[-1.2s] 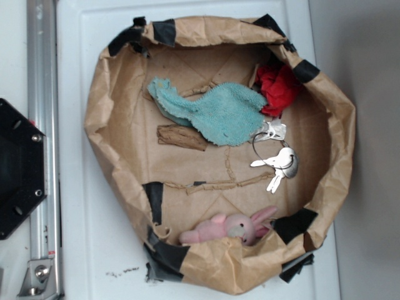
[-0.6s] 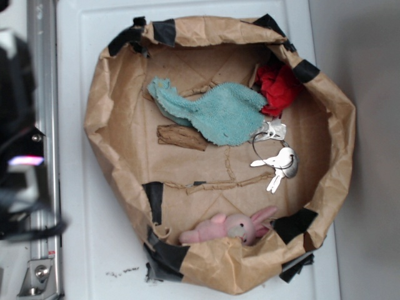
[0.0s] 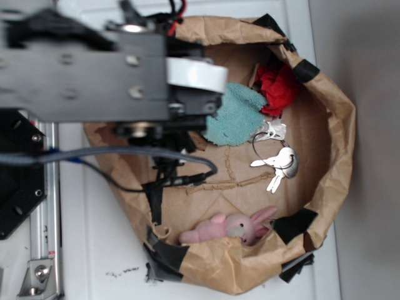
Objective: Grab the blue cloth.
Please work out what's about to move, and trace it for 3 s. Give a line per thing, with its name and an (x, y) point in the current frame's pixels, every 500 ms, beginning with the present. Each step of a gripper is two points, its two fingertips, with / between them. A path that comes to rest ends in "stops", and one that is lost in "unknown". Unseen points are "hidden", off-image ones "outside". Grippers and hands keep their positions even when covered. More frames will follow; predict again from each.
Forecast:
blue cloth: (214, 112) (214, 112) (214, 112) (208, 116) (199, 106) (195, 80) (211, 74)
brown wood piece: (181, 137) (181, 137) (181, 137) (173, 136) (167, 136) stops
black robot gripper: (175, 153)/(174, 72) (202, 147)/(203, 73) (214, 134)/(217, 72) (208, 128)/(211, 96) (201, 114)/(203, 100) (202, 89)/(202, 73) (225, 81)/(225, 65)

